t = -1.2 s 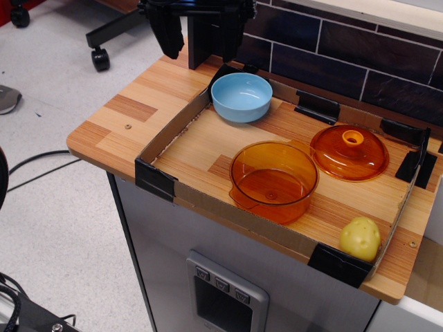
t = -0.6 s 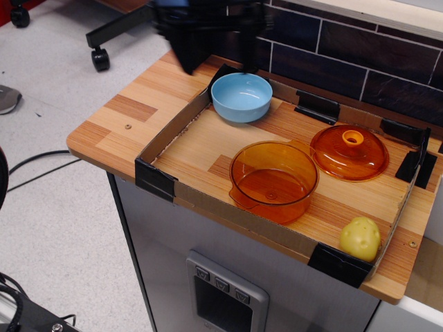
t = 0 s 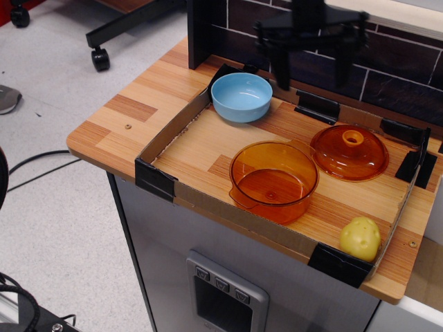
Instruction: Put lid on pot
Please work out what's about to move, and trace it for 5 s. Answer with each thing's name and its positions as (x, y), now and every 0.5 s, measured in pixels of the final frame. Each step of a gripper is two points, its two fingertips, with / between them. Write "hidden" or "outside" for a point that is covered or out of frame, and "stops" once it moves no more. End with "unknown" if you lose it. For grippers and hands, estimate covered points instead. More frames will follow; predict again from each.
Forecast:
orange transparent lid: (350, 153) (350, 153) (350, 153) (350, 153) (350, 153) (349, 153) (353, 128) (359, 96) (287, 118) (262, 141) (275, 153)
black robot gripper: (284, 89)/(340, 86) (321, 107)/(377, 108) (340, 134)/(394, 138) (335, 143)/(388, 148) (329, 146)/(374, 151) (335, 150)/(366, 154) (340, 123)/(369, 126) (343, 89)/(375, 90) (268, 112)/(298, 113) (241, 135)/(269, 139) (256, 148)/(284, 154)

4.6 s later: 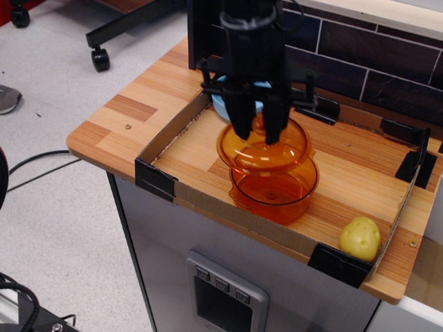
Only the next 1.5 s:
orange transparent lid: (264, 144) (278, 155) (275, 167) (276, 171)
black robot gripper: (244, 138)/(271, 143) (259, 151)/(287, 157) (257, 163)/(284, 168) (258, 165)/(284, 171)

